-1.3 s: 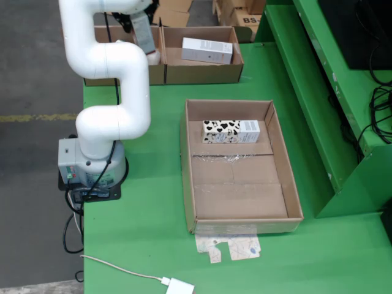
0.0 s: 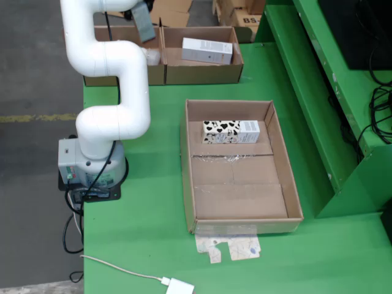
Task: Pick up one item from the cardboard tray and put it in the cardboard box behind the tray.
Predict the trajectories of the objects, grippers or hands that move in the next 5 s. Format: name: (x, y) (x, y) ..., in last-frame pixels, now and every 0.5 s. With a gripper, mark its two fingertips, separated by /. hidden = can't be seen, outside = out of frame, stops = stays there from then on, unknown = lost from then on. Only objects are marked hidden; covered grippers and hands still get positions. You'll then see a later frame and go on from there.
grey-green carton: (143, 22) (145, 38) (145, 48) (138, 33) (137, 29) (142, 40) (145, 46) (146, 48) (147, 49) (147, 49) (144, 52)
black two-finger gripper: (129, 19)/(150, 13) (131, 35)/(152, 30) (132, 44)/(152, 40) (125, 31)/(145, 25) (123, 28)/(144, 21) (129, 38)/(149, 32) (132, 44)/(152, 38) (134, 46)/(154, 42) (135, 47)/(155, 43) (135, 47)/(155, 43) (128, 47)/(159, 41)

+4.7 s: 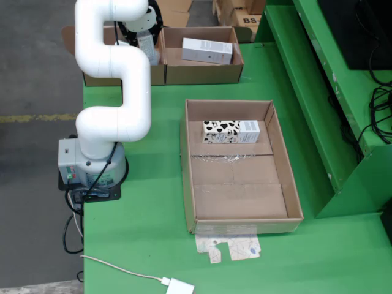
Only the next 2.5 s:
black two-finger gripper: (135, 47)/(155, 43) (124, 47)/(161, 40) (119, 45)/(165, 36) (118, 44)/(166, 35) (118, 45)/(166, 37) (118, 45)/(167, 39)

